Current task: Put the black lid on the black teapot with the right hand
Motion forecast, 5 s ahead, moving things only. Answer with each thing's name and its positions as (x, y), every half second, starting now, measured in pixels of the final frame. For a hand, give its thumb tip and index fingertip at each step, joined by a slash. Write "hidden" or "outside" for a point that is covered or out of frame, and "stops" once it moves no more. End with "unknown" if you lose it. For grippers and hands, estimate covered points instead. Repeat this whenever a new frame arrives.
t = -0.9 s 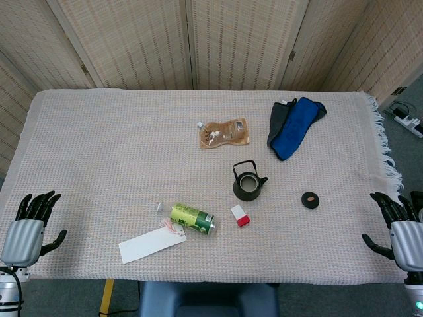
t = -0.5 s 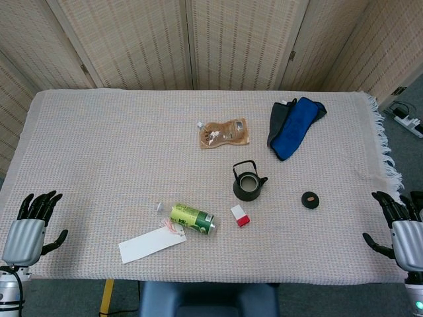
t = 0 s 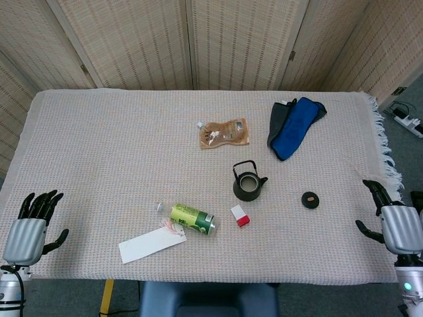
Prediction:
black round teapot lid: (310, 200) (310, 200) (310, 200) (310, 200) (310, 200) (310, 200) (303, 199) (274, 182) (253, 183) (248, 182) (248, 182)
left robot hand: (67, 230)/(63, 193) (67, 231)/(63, 195) (64, 232)/(59, 195) (62, 232)/(57, 196) (61, 233)/(56, 197) (61, 233)/(56, 197) (60, 234)/(54, 197) stops
right robot hand: (357, 221)/(363, 180) (327, 212)/(324, 175) (318, 213)/(313, 181) (312, 213)/(306, 185) (309, 211)/(304, 188) (306, 211)/(302, 191) (299, 209)/(295, 190) (272, 192)/(265, 172) (257, 192)/(246, 170) (254, 192)/(238, 167) (256, 198)/(239, 174)

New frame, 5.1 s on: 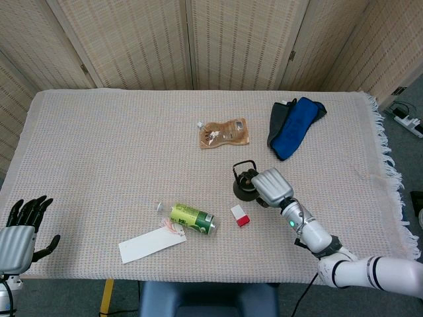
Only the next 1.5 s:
right robot hand: (257, 199)/(240, 176) (259, 208)/(242, 185) (266, 206)/(251, 181) (298, 201)/(288, 168)

